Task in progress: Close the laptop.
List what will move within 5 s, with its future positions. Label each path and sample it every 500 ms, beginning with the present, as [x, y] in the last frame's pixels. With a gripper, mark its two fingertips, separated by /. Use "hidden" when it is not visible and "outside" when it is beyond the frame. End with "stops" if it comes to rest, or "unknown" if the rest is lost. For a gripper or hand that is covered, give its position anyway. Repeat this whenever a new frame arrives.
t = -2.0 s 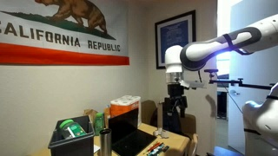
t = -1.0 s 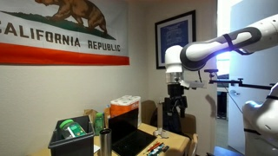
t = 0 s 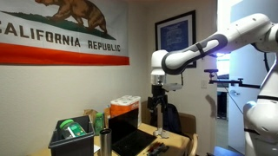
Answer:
gripper: [162, 113]/[152, 116] [148, 108]/[140, 111] [137, 107]/[129, 110] [131, 106]/[123, 108] [130, 107]/[123, 109] [128, 110]/[120, 112] [125, 110]/[117, 112] [122, 111]/[115, 113] [119, 113]/[111, 116] [118, 114]/[111, 117] [121, 115]/[113, 118]

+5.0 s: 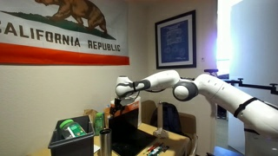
black and gray laptop: [129, 134] [130, 134] [130, 135] [131, 135] [131, 136] [132, 137] [133, 140] [134, 142] [134, 143] stops
gripper: [121, 115]/[113, 118] [122, 116]/[115, 119] [124, 118]/[117, 121] [125, 121]/[118, 124] [127, 123]/[119, 126] [129, 126]/[121, 130] [134, 132]/[126, 137] [139, 138]/[131, 144] [140, 143]/[132, 149] [140, 147]/[132, 154] [141, 150]/outside

